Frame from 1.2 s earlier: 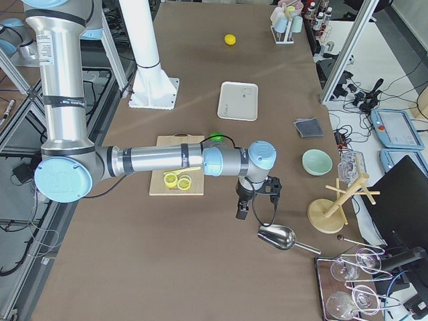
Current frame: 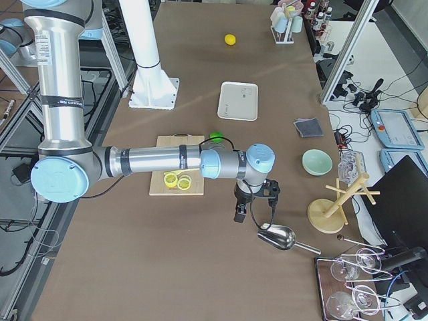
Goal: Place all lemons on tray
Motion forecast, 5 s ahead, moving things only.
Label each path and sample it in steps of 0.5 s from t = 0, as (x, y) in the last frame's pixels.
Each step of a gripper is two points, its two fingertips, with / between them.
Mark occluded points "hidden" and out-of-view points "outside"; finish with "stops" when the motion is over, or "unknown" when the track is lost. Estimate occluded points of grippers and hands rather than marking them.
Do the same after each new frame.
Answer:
right gripper (near arm): (238, 222)/(239, 219) (238, 222)/(239, 219) (238, 222)/(239, 219) (237, 223)/(239, 219) (241, 217)/(242, 214) (246, 206)/(248, 203) (253, 193)/(254, 190) (253, 189)/(254, 186) (252, 185)/(253, 181) (250, 179)/(251, 176) (248, 175)/(249, 172)
left gripper (far arm): outside outside outside outside outside outside outside (239, 19)/(244, 15) (237, 24)/(243, 20) (232, 35)/(240, 30) (230, 39)/(238, 34)

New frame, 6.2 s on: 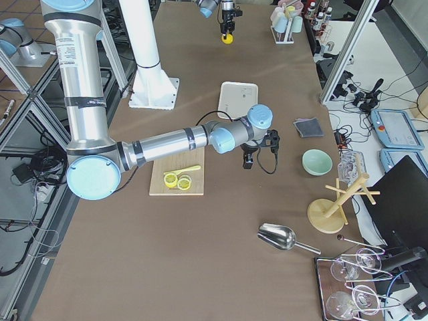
yellow lemon: (227, 39) (233, 36) (240, 43) (247, 52) (249, 59) (245, 66) (241, 72) hidden hidden hidden hidden
green lime: hidden (216, 137) (216, 137) (216, 137) (216, 137) (216, 137) (216, 136) (223, 125) (230, 114) (234, 109) (238, 104)
right gripper (near arm): (247, 169)/(248, 165) (248, 163)/(249, 160) (240, 155)/(241, 151) (230, 146)/(231, 142) (223, 141)/(224, 137) (221, 141)/(222, 137) (218, 141)/(219, 136) (225, 130)/(225, 125) (232, 119)/(232, 115) (235, 115)/(235, 110) (239, 110)/(239, 105)
left gripper (far arm): (225, 39)/(231, 36) (231, 37)/(236, 34) (239, 44)/(241, 41) (246, 53)/(247, 49) (249, 61)/(249, 57) (245, 67)/(245, 63) (241, 74)/(241, 70) (238, 80)/(237, 76) (236, 83)/(236, 79) (244, 72)/(244, 68) (252, 61)/(252, 57)

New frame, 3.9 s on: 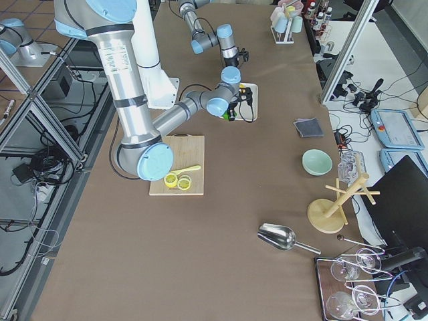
green lime: (229, 115) (233, 110) (237, 105) stops
right gripper (near arm): (231, 120)/(231, 116) (235, 116)/(235, 111) (238, 111)/(238, 106) (247, 110)/(248, 106) (263, 112)/(265, 110) (273, 141)/(275, 138) (276, 176)/(278, 173) (267, 208)/(267, 205) (248, 225)/(249, 221) (244, 227)/(245, 223) (239, 229)/(241, 225)
left gripper (far arm): (235, 86)/(235, 81) (242, 75)/(242, 70) (250, 64)/(250, 60) (256, 50)/(257, 44) (258, 32)/(263, 25) (252, 20)/(257, 13) (247, 14)/(252, 7) outside outside outside outside

